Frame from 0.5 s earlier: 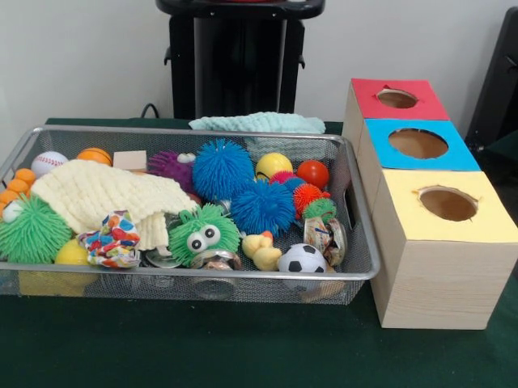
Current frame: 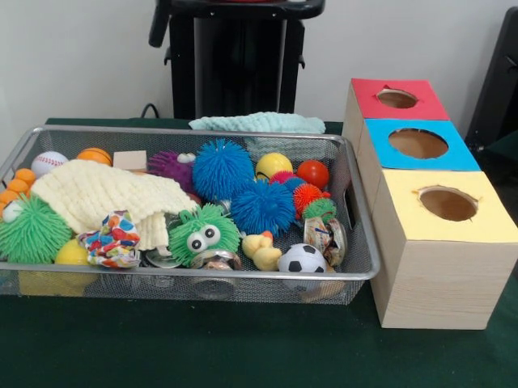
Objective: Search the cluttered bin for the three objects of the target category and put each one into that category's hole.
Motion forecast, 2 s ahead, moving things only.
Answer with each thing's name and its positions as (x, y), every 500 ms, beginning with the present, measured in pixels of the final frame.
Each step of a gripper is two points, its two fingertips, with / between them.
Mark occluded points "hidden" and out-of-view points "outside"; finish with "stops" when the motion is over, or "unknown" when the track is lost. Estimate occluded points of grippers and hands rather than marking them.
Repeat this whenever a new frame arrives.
gripper: (150, 36)/(150, 36) (187, 98)/(187, 98) (205, 153)/(205, 153) (215, 164)/(215, 164) (229, 172)/(218, 153)

